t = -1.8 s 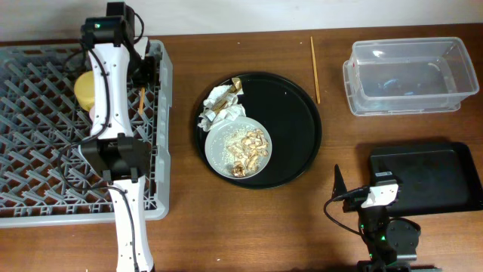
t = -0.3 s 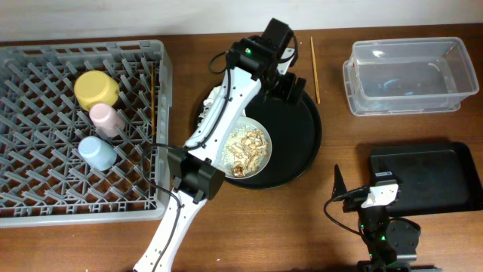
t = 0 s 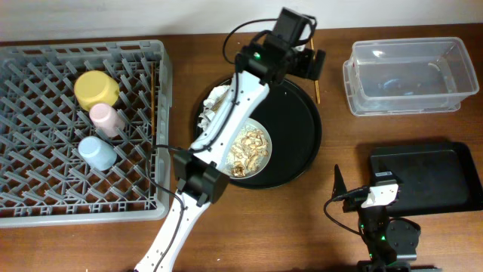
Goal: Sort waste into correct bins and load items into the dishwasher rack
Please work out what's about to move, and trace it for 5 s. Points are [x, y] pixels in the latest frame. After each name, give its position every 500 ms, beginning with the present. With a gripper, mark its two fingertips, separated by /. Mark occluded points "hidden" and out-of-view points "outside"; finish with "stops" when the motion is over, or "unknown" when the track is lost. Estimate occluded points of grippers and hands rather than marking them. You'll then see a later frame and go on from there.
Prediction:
robot's left gripper: [288, 51]/[322, 60] [302, 51]/[327, 55] [304, 56]/[328, 57] [301, 72]/[324, 75] [294, 81]/[321, 87] [181, 72]/[222, 73] [137, 81]/[178, 77] stops
robot's right gripper: [338, 166]/[378, 161] [338, 166]/[378, 161] [338, 166]/[378, 161] [338, 166]/[378, 161] [338, 166]/[378, 161] [338, 166]/[378, 161] [314, 178]/[343, 162] [356, 138]/[383, 131] [316, 35]/[356, 34] [305, 72]/[322, 72] [316, 75]/[326, 76]

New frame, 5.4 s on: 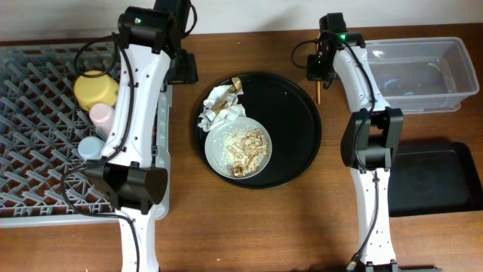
wooden chopstick: [318, 70] [306, 51] [218, 69] [167, 75] [150, 96] stops
large crumpled white napkin: [221, 108] [221, 108] [221, 108] [221, 108] [221, 108] [221, 108] [221, 108] [221, 108] [221, 108] [244, 103] [302, 89]
small white napkin piece: [216, 116] [216, 116] [216, 116] [216, 116] [216, 116] [216, 116] [216, 116] [216, 116] [216, 116] [231, 110] [269, 94]
gold foil wrapper: [227, 94] [227, 94] [227, 94] [227, 94] [227, 94] [227, 94] [227, 94] [227, 94] [227, 94] [250, 88] [308, 72]
robot's left gripper: [141, 81]/[182, 78] [141, 81]/[182, 78] [143, 74]/[183, 71] [18, 131]/[46, 98] [28, 135]/[56, 103] [67, 115]/[89, 83] [207, 97]/[245, 98] [107, 100]/[145, 86] [103, 101]/[141, 87] stops
robot's right gripper: [318, 76]/[319, 76] [303, 53]/[303, 53] [230, 74]/[231, 74] [162, 84]/[162, 84] [142, 102]/[155, 105] [229, 45]/[266, 58] [364, 55]/[393, 86] [288, 60]/[323, 77] [224, 93]/[247, 93] [230, 99]/[232, 99] [290, 60]/[291, 60]

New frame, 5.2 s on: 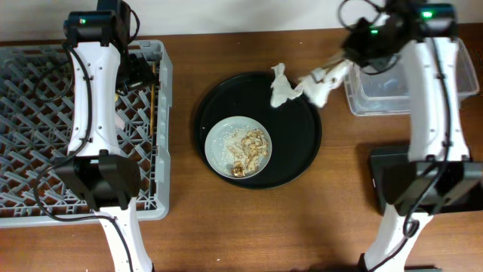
large crumpled white napkin: [325, 83] [403, 67] [387, 81] [380, 87] stops
small white napkin piece: [284, 88] [284, 89] [284, 89] [281, 94] [326, 65] [367, 63] [389, 85] stops
gold foil wrapper: [331, 65] [397, 48] [409, 76] [414, 88] stops
robot's right gripper: [345, 55]/[345, 55] [417, 24]/[428, 37] [339, 33]/[361, 49] [271, 87]/[289, 91] [292, 83]/[292, 83] [394, 41]/[421, 66] [430, 38]/[470, 68] [319, 135]/[353, 152] [218, 133]/[247, 134] [195, 121]/[221, 121] [201, 137]/[214, 138]

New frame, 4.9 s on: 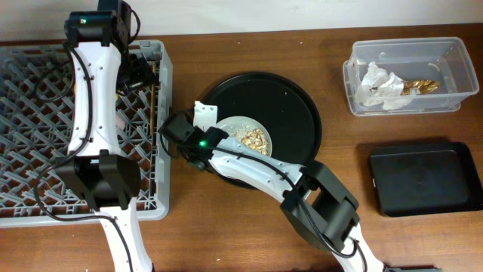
pale grey plate: [239, 147] [243, 147] [259, 141] [280, 136] [346, 133] [403, 134] [447, 144] [418, 150] [417, 158] [420, 158] [423, 158]
rice and food scraps: [246, 151] [251, 150] [267, 144] [289, 140] [354, 139] [406, 145] [442, 159] [427, 165] [429, 174] [425, 176] [422, 178]
robot's right gripper: [197, 135]/[213, 136] [210, 143]/[214, 143] [217, 142]/[217, 142] [247, 129]/[248, 129] [304, 118]/[304, 119] [395, 99]/[395, 99] [425, 108]/[425, 108] [407, 115]/[407, 116] [411, 122]/[411, 122] [425, 125]/[425, 125] [432, 121]/[432, 121]

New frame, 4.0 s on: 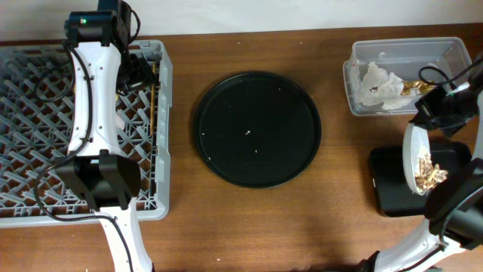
pale grey plate: [417, 158] [420, 158] [423, 158] [418, 152] [361, 124] [302, 118] [262, 129] [254, 131] stops
rice and food scraps: [429, 174] [425, 176] [422, 178] stops
robot's left gripper: [103, 102]/[141, 87] [103, 102]/[141, 87] [103, 102]/[141, 87] [103, 102]/[141, 87] [103, 102]/[141, 87] [103, 102]/[141, 87] [103, 102]/[141, 87] [104, 95]/[141, 79] [221, 106]/[255, 108] [280, 131]/[307, 140] [282, 145]/[292, 149]
robot's right gripper: [411, 122]/[411, 122] [425, 125]/[425, 125] [432, 121]/[432, 121] [434, 121]/[434, 121] [360, 99]/[360, 100] [222, 121]/[234, 118] [356, 79]/[398, 95] [410, 88]/[447, 116] stops

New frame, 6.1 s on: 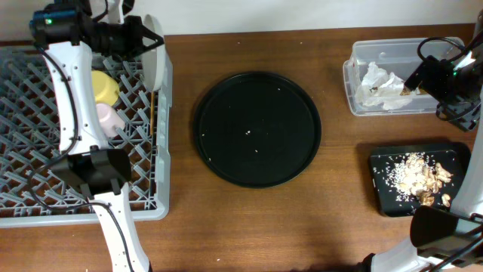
pale grey plate: [153, 53] [155, 68] [156, 78] stops
robot's left gripper: [163, 41]/[163, 41] [149, 61]/[160, 50] [114, 73]/[154, 64] [149, 208]/[190, 212] [145, 202]/[186, 206] [128, 180]/[168, 179] [112, 175]/[155, 173] stops
robot's right gripper: [409, 88]/[446, 117] [409, 88]/[446, 117] [409, 88]/[446, 117] [409, 88]/[446, 117] [409, 88]/[446, 117] [409, 88]/[445, 117] [409, 88]/[445, 117] [409, 88]/[445, 117] [451, 115]/outside [435, 225]/[481, 241] [364, 158]/[396, 161]

